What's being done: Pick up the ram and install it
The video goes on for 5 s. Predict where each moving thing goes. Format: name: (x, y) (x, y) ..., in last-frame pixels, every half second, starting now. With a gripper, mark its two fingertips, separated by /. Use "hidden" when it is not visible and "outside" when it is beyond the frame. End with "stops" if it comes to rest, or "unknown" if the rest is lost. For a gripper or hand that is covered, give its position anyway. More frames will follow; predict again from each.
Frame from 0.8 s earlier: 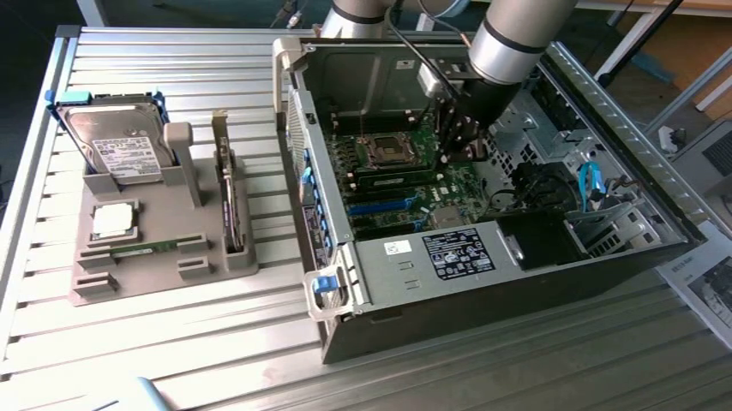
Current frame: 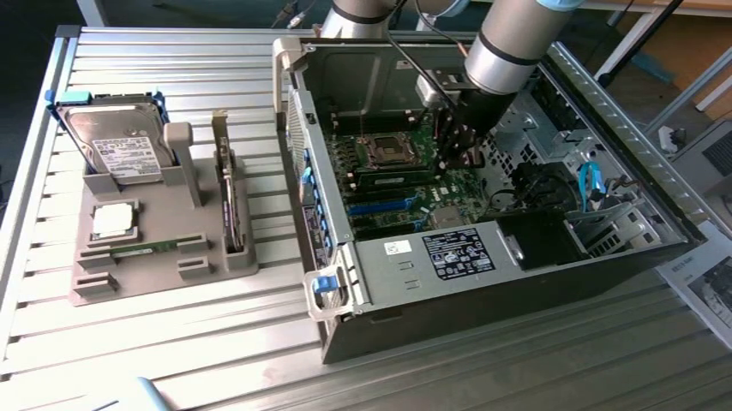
black robot gripper: (435, 175)/(439, 175) (430, 173)/(434, 173) (419, 173)/(424, 173) (405, 175)/(409, 175) (401, 174)/(406, 174) (398, 173)/(402, 173) (394, 173)/(399, 173) (396, 164)/(401, 164) (400, 153)/(405, 153) (404, 141)/(409, 141) (405, 139)/(409, 139)

